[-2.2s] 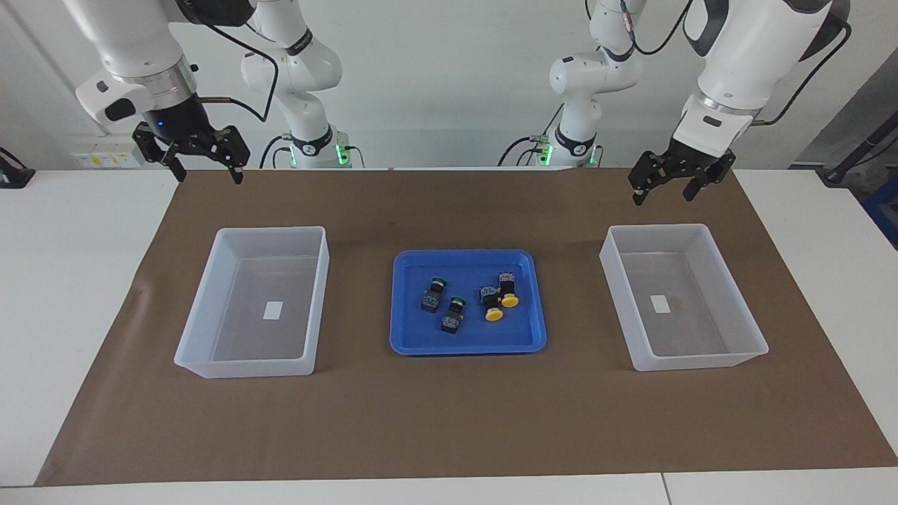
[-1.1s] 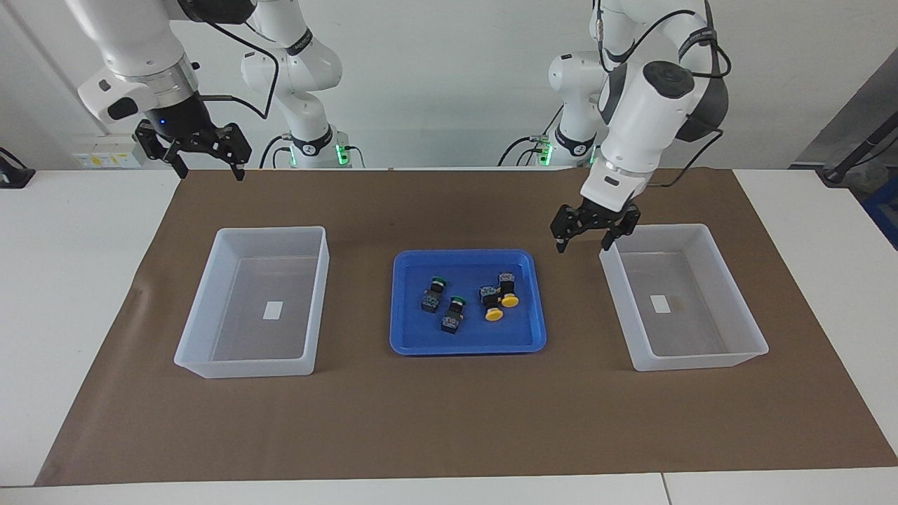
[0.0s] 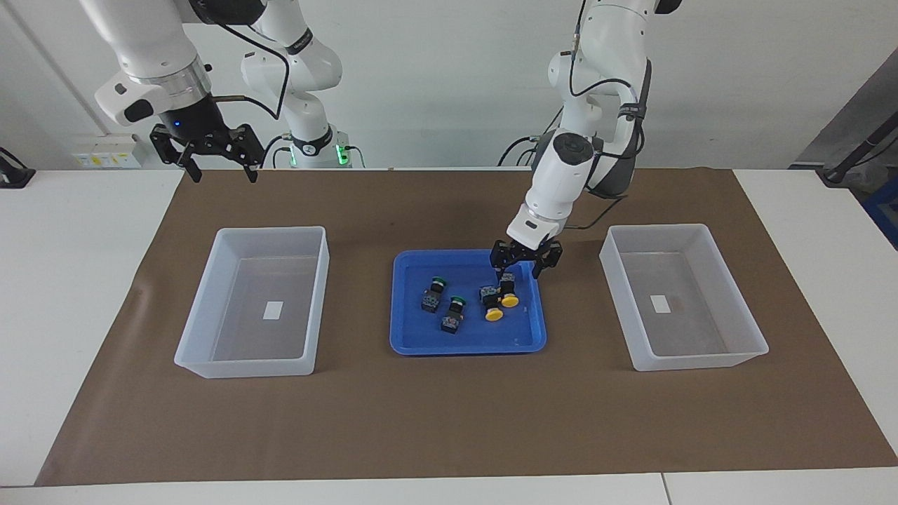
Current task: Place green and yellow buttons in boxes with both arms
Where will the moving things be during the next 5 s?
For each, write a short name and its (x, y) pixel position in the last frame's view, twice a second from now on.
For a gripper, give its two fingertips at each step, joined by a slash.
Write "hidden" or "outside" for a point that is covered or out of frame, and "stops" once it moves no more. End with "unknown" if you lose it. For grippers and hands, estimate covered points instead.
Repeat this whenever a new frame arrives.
yellow push button: (508, 290) (508, 290) (513, 291) (542, 295) (605, 299) (655, 302) (660, 302) (653, 305) stops
green push button: (434, 295) (434, 295) (434, 295) (434, 295) (434, 295) (434, 295) (434, 295) (433, 295) (421, 291) (364, 286) (300, 297)
robot's left gripper: (500, 278)/(533, 277) (494, 285)/(518, 285) (498, 286)/(512, 286) (516, 289)/(532, 288) (596, 293)/(612, 291) (661, 292)/(677, 292) (647, 296)/(663, 296) (647, 293)/(680, 292) (621, 283)/(655, 278) (538, 296)/(562, 284) (492, 306)/(507, 296)
robot's right gripper: (199, 178)/(251, 178) (200, 178)/(252, 178) (201, 178)/(252, 179) (242, 193)/(290, 193) (320, 231)/(364, 233) (392, 289)/(432, 291) (408, 288)/(444, 290) (416, 296)/(439, 298) (420, 295)/(435, 297) (362, 280)/(380, 283) (258, 296)/(278, 295)

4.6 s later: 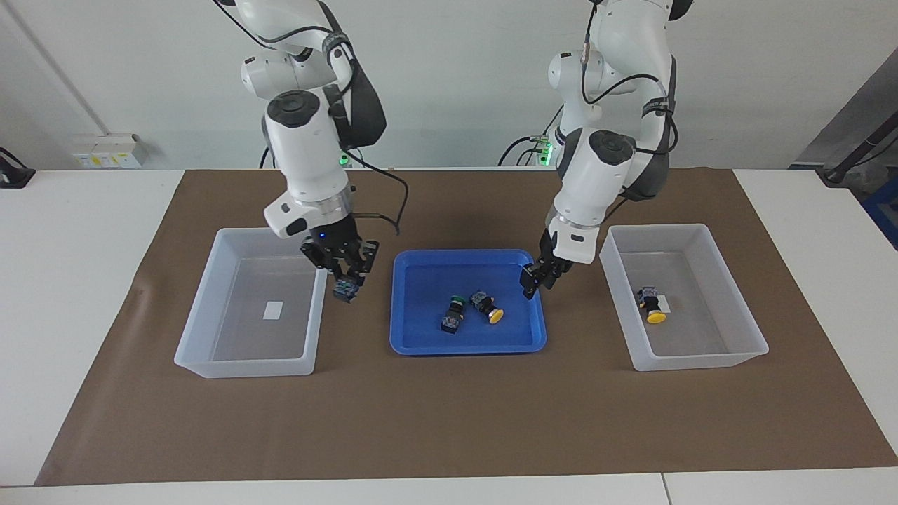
yellow push button: (487, 307) (487, 307) (486, 308) (486, 310) (508, 316) (604, 306) (683, 297) (690, 304) (682, 309) stops
green push button: (348, 285) (289, 300) (248, 313) (256, 320) stops
green push button: (453, 314) (453, 314) (453, 314) (453, 314) (453, 314) (453, 314) (453, 314) (451, 317) (379, 306) (312, 295) (287, 294)
robot's left gripper: (529, 298)/(549, 287) (487, 308)/(502, 299) (482, 316)/(496, 306) (474, 316)/(485, 309) (498, 323)/(510, 314) (592, 309)/(607, 301) (674, 295)/(691, 292) (680, 305)/(697, 304) (674, 305)/(698, 303) (688, 288)/(725, 286) (647, 257)/(690, 257)
robot's right gripper: (340, 281)/(359, 283) (250, 300)/(270, 300) (241, 313)/(257, 315) (237, 312)/(277, 316) (313, 307)/(356, 302) (394, 310)/(433, 306) (435, 308)/(471, 305) (445, 315)/(458, 314) (405, 310)/(419, 310) (286, 287)/(301, 283) (279, 291)/(293, 287)

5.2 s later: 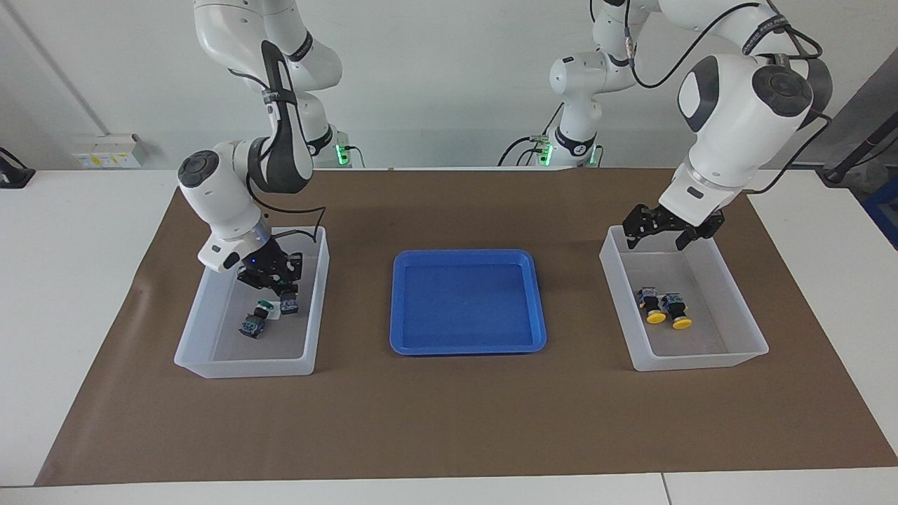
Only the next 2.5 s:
robot's left gripper: (634, 245)/(679, 246) (629, 208)/(677, 208) (625, 208)/(672, 207) (626, 214)/(673, 212) (621, 221)/(667, 220) (622, 222)/(667, 221)
robot's right gripper: (280, 293)/(294, 290) (259, 299)/(297, 291) (243, 279)/(288, 278) (223, 229)/(271, 229) (208, 192)/(260, 191) (211, 200)/(262, 197)

